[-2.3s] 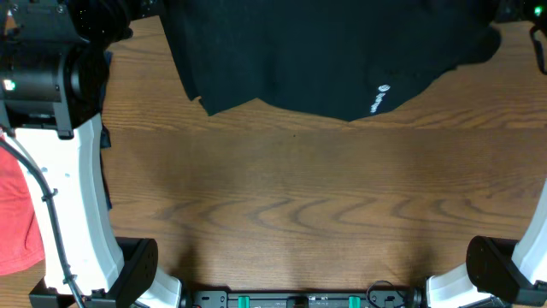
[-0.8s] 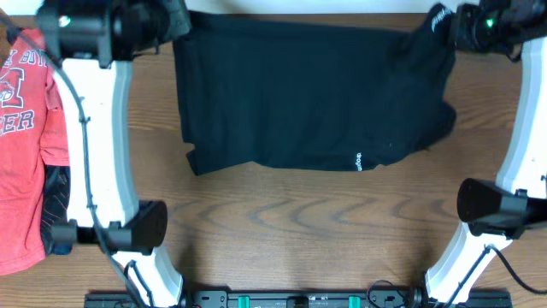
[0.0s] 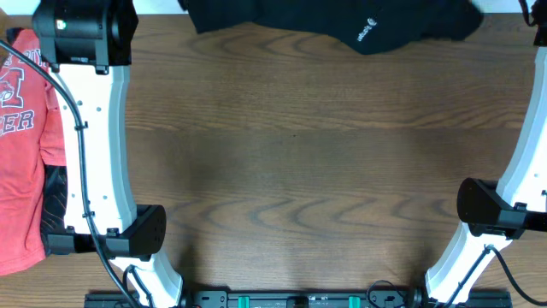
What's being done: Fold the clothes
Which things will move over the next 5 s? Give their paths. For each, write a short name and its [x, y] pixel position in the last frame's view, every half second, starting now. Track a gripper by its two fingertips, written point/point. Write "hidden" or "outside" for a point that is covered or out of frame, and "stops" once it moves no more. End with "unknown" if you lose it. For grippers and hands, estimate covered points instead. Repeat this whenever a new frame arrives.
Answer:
black t-shirt: [344, 16] [323, 52] [332, 87] [335, 95] [338, 104] [330, 112] [323, 126] [322, 137] stops
robot's left gripper: outside outside [198, 55]/[199, 54] [210, 69]/[211, 69] [218, 79]/[219, 79] [223, 143]/[224, 143] [220, 177]/[221, 177] [226, 205]/[226, 205] [225, 204]/[228, 204] [216, 201]/[242, 196] [220, 192]/[255, 184]
robot's right gripper: outside outside [419, 54]/[419, 54] [419, 77]/[419, 77] [411, 124]/[411, 124] [418, 130]/[418, 130] [404, 166]/[404, 166] [396, 207]/[396, 207] [385, 206]/[409, 215] [413, 158]/[439, 172] [375, 168]/[407, 174]

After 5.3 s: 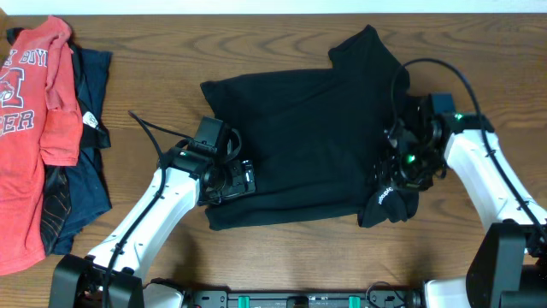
robot's left gripper: [223, 192]/[257, 184] [224, 192]/[259, 184] [225, 192]/[259, 184] [225, 192]/[259, 184] [225, 191]/[259, 183] [226, 189]/[260, 181] [228, 182]/[262, 174] [207, 125]/[225, 119] [207, 106]/[230, 97] [208, 101]/[229, 90] [204, 100]/[223, 88]
robot's right gripper: [368, 184]/[391, 187] [371, 197]/[386, 200] [390, 191]/[390, 191] [424, 187]/[424, 187] [448, 199]/[448, 199] [426, 231]/[432, 237] [424, 173]/[452, 193] [405, 163]/[425, 168] [405, 151]/[429, 154] [397, 155]/[422, 155] [387, 159]/[411, 158]

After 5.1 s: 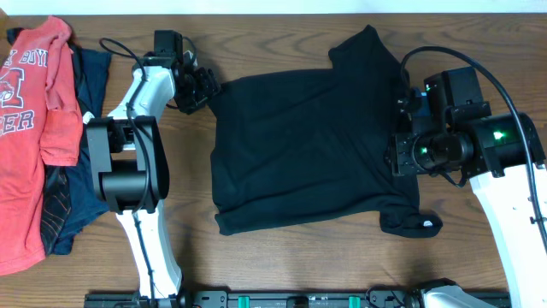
black t-shirt: [322, 142] [319, 141] [315, 138] [307, 130] stops
robot's left gripper: [205, 101]/[223, 89] [216, 94]/[218, 92] [204, 58]/[205, 57] [193, 44]/[197, 41] [182, 50]/[205, 35] [161, 76]/[185, 65] [168, 136]/[195, 127] [196, 198]/[220, 190] [200, 205]/[223, 197] [200, 214]/[223, 206] [196, 211]/[226, 201]
robot's right gripper: [386, 158]/[410, 157] [391, 158]/[406, 157] [393, 159]/[405, 158] [391, 159]/[406, 158] [395, 155]/[428, 153] [410, 143]/[442, 143] [396, 188]/[430, 192] [358, 225]/[389, 228] [372, 211]/[391, 216] [374, 212]/[384, 214] [379, 211]/[379, 211]

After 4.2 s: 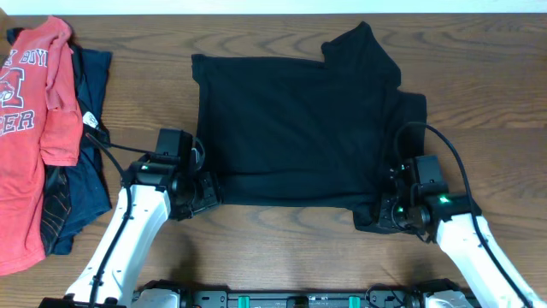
black t-shirt: [307, 130] [307, 130] [307, 130] [307, 130] [307, 130] [304, 126] [302, 127] [299, 133] [297, 137] stops
robot's left gripper: [200, 206]/[223, 198] [200, 215]/[223, 207] [197, 209]/[228, 198] [202, 200]/[225, 190] [214, 195]/[214, 194] [206, 189]/[206, 189] [198, 194]/[199, 194] [201, 212]/[202, 211] [201, 228]/[202, 228] [205, 218]/[206, 218] [216, 196]/[217, 196]
robot's right gripper: [375, 215]/[388, 218] [379, 211]/[379, 211] [379, 213]/[379, 213] [380, 215]/[380, 215] [386, 213]/[386, 213] [397, 189]/[397, 189] [414, 169]/[414, 169] [415, 174]/[415, 174] [412, 188]/[412, 188] [398, 180]/[398, 180] [394, 140]/[394, 140]

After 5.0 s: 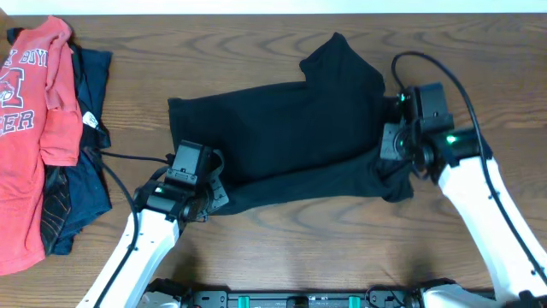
robot's left gripper: [216, 196]/[217, 196] [192, 184]/[193, 183] [195, 191]/[200, 187] [188, 189]/[210, 173] [197, 172]/[201, 169] [184, 162]/[192, 156] [167, 149]/[179, 139] [163, 113]/[179, 102] [170, 112]/[185, 100] stops
robot's right gripper: [394, 140]/[394, 140] [381, 133]/[381, 133] [373, 130]/[373, 130] [348, 132]/[383, 132] [351, 98]/[391, 96] [352, 95]/[393, 90] [359, 98]/[402, 92] [369, 103]/[412, 97] [360, 76]/[399, 69] [351, 47]/[388, 36] [334, 74]/[366, 61]

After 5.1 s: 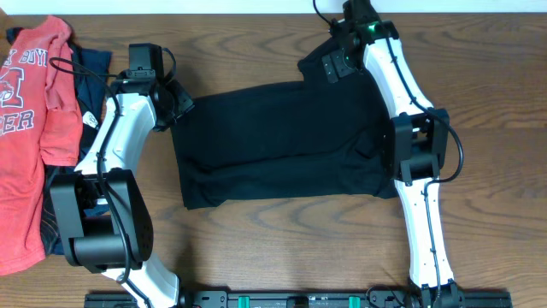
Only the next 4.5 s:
robot's left gripper: [171, 114]/[187, 102] [177, 122]/[194, 110] [180, 116]/[197, 104] [162, 98]/[179, 85] [167, 108]/[182, 97] [178, 103]/[179, 103] [178, 94]/[178, 94] stops
robot's right gripper: [331, 73]/[363, 59] [331, 70]/[361, 62] [338, 72]/[371, 65] [339, 73]/[372, 65] [346, 62]/[380, 54] [361, 56]/[369, 54] [363, 63]/[383, 59] [361, 63]/[376, 60] [361, 63]/[361, 63] [361, 69]/[361, 69]

